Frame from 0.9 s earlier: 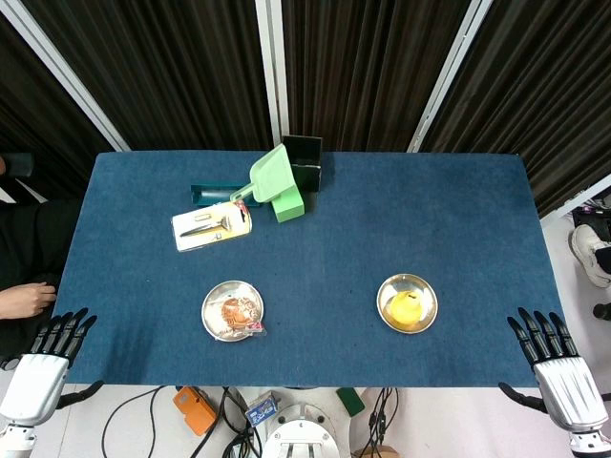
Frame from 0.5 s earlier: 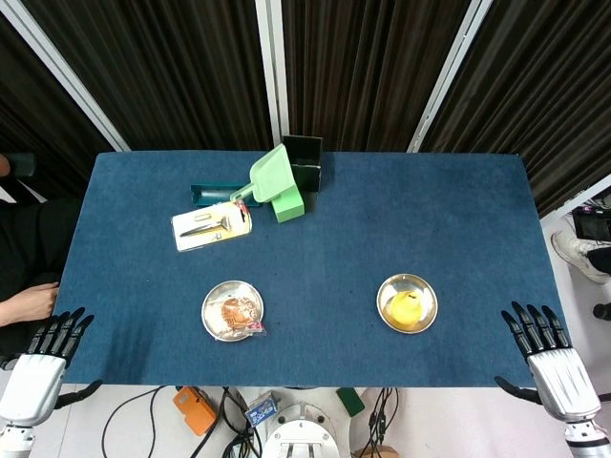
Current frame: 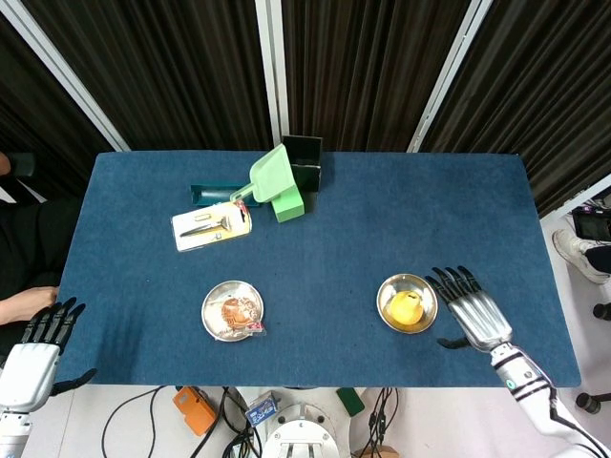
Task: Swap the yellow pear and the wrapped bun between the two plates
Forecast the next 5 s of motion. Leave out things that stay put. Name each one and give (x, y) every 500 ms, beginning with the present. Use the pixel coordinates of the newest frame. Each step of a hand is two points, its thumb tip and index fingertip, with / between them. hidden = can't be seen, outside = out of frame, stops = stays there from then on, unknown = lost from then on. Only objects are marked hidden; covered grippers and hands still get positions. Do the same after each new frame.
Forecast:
yellow pear: (406, 307) (406, 307) (395, 291) (332, 270) (321, 262) stops
wrapped bun: (238, 315) (238, 315) (238, 315) (238, 315) (238, 315) (238, 315) (238, 315) (238, 316) (259, 313) (323, 327) (337, 327)
left robot hand: (96, 370)/(85, 304) (91, 365)/(74, 301) (93, 364)/(76, 300) (88, 362)/(72, 297) (92, 365)/(80, 300) (145, 377)/(147, 310) (219, 361)/(230, 301) (236, 343)/(246, 293) (252, 335)/(263, 293) (316, 345)/(328, 306) (328, 344)/(346, 286)
right robot hand: (438, 341)/(426, 277) (405, 326)/(392, 277) (398, 309)/(387, 269) (334, 288)/(321, 247) (334, 290)/(318, 235) (400, 311)/(389, 247) (475, 359)/(481, 291) (489, 369)/(497, 301) (488, 367)/(496, 299) (490, 364)/(498, 295) (494, 364)/(501, 294)

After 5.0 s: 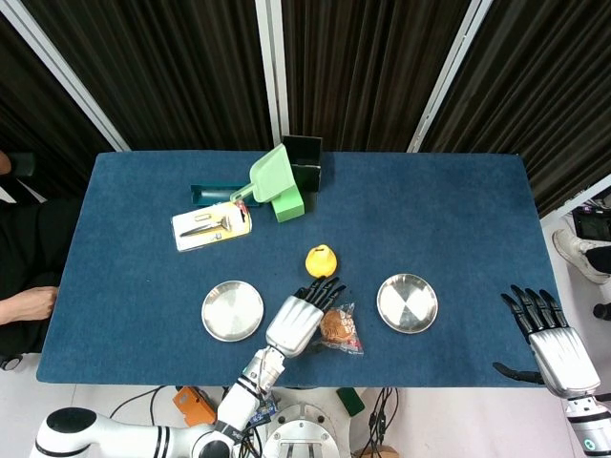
yellow pear: (322, 261) (322, 261) (322, 261) (322, 261) (324, 263) (261, 291) (236, 307) (230, 304) stops
wrapped bun: (337, 327) (335, 327) (335, 327) (335, 327) (335, 327) (335, 327) (335, 327) (335, 327) (334, 328) (327, 333) (355, 306)
left robot hand: (328, 344)/(346, 286) (318, 295)/(328, 229) (326, 290)/(333, 230) (328, 281)/(331, 239) (331, 281)/(330, 243) (269, 307)/(269, 271) (240, 325)/(242, 286) (212, 333)/(220, 277) (162, 342)/(164, 277) (144, 342)/(141, 277) (140, 340)/(136, 275)
right robot hand: (494, 364)/(501, 294) (494, 365)/(500, 295) (494, 365)/(498, 294) (498, 362)/(507, 291) (496, 360)/(504, 290) (492, 364)/(498, 295) (482, 365)/(484, 295) (444, 360)/(434, 293) (375, 354)/(352, 292) (333, 353)/(305, 303) (362, 320)/(344, 280)

